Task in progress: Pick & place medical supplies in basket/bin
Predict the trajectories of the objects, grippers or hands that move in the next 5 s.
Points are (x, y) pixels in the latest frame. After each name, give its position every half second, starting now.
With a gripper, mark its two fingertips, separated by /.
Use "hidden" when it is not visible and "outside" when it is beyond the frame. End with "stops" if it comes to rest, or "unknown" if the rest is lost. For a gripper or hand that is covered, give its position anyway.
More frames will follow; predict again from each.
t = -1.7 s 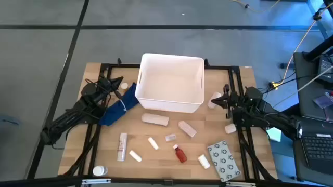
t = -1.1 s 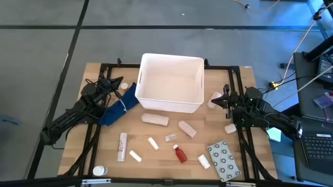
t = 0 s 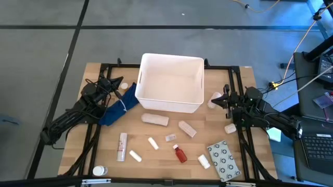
robot's left gripper: (124, 78)/(124, 78) (124, 78)/(124, 78) (124, 78)/(124, 78) (124, 78)/(124, 78) (124, 77)/(124, 78) (123, 77)/(123, 77) (116, 69)/(117, 70) (120, 73)/(123, 77) (119, 72)/(124, 76) (124, 80)/(129, 83) (126, 78)/(131, 83)
robot's right gripper: (211, 101)/(211, 100) (211, 101)/(211, 100) (211, 101)/(211, 100) (211, 100)/(211, 99) (211, 98)/(211, 97) (213, 97)/(213, 92) (213, 95)/(214, 88) stops

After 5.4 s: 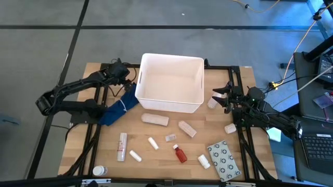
robot's left gripper: (127, 76)/(131, 81) (127, 72)/(132, 77) (123, 75)/(130, 80) (123, 77)/(130, 81) (119, 83)/(127, 86) (119, 84)/(127, 87) (121, 83)/(129, 86) (122, 85)/(130, 88) (124, 85)/(129, 87) (123, 85)/(128, 88) (123, 64)/(129, 67)

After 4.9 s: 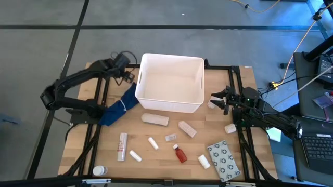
robot's left gripper: (122, 70)/(128, 74) (143, 54)/(147, 59) (159, 69)/(162, 75) (160, 76)/(163, 81) (157, 75)/(160, 81) (157, 73)/(160, 79) (157, 66)/(161, 72) (159, 67)/(162, 73) (158, 70)/(162, 75) (156, 72)/(160, 77) (156, 72)/(160, 77)
robot's right gripper: (210, 100)/(211, 95) (210, 100)/(211, 95) (210, 100)/(211, 95) (210, 101)/(211, 95) (210, 102)/(211, 97) (210, 95)/(212, 90) (208, 91)/(212, 86) (207, 93)/(211, 89) (208, 95)/(213, 91) stops

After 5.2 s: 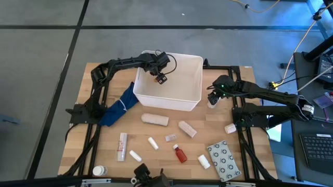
short wrapped bandage roll: (214, 100) (214, 100) (214, 100) (213, 100) hidden hidden hidden hidden hidden (186, 78) (187, 78)
robot's left gripper: (156, 71)/(160, 77) (158, 58)/(163, 66) (146, 58)/(152, 65) (144, 62)/(150, 69) (145, 63)/(151, 69) (144, 63)/(150, 69) (149, 57)/(155, 65) (141, 63)/(147, 70) (142, 65)/(148, 72) (144, 67)/(148, 75) (144, 68)/(148, 76)
robot's right gripper: (208, 95)/(213, 91) (210, 98)/(214, 93) (217, 102)/(217, 95) (215, 102)/(214, 96) (216, 100)/(216, 99) (225, 71)/(225, 71) (189, 63)/(189, 63) (187, 77)/(187, 77) (188, 79)/(190, 77) (189, 77)/(192, 72) (209, 103)/(214, 98)

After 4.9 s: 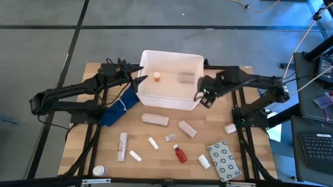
orange pill bottle with white cap: (157, 77) (157, 77) (157, 77) (158, 77) (161, 81) (163, 85) (160, 85) (157, 86) stops
long beige bandage roll: (155, 119) (155, 119) (155, 119) (155, 119) (155, 119) (155, 119) (155, 119) (161, 112) (174, 95) (184, 65) (182, 76)
robot's left gripper: (144, 68)/(148, 76) (144, 68)/(148, 76) (151, 80)/(151, 89) (156, 101)/(156, 110) (156, 99)/(157, 108) (154, 108)/(154, 115) (153, 114)/(154, 121) (155, 117)/(155, 118) (169, 93)/(169, 94) (180, 66)/(181, 67) (183, 74)/(183, 75)
robot's right gripper: (208, 98)/(212, 92) (220, 116)/(224, 111) (208, 125)/(211, 120) (200, 127)/(203, 122) (201, 127)/(203, 122) (192, 122)/(195, 116) (192, 107)/(195, 102) (192, 109)/(196, 103) (202, 112)/(205, 107) stops

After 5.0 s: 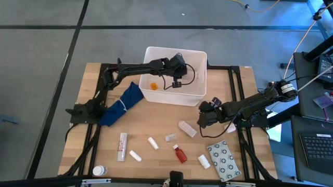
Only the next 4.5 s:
pale plastic-wrapped gauze roll: (187, 129) (187, 129) (187, 129) (187, 130) (186, 132) (186, 133) (185, 125) (181, 88) (182, 78) (184, 68)
robot's left gripper: (183, 74)/(183, 75) (182, 77)/(182, 78) (181, 73)/(182, 78) (187, 60)/(188, 66) (178, 59)/(179, 65) (164, 68)/(164, 71) (144, 85)/(145, 87) (142, 97)/(142, 99) stops
robot's right gripper: (199, 113)/(203, 108) (199, 114)/(203, 109) (191, 121)/(194, 116) (188, 128)/(191, 123) (187, 133)/(188, 128) (187, 132)/(187, 132) (186, 126)/(186, 126) (185, 77)/(185, 77) (184, 66)/(184, 66) (185, 73)/(185, 72)

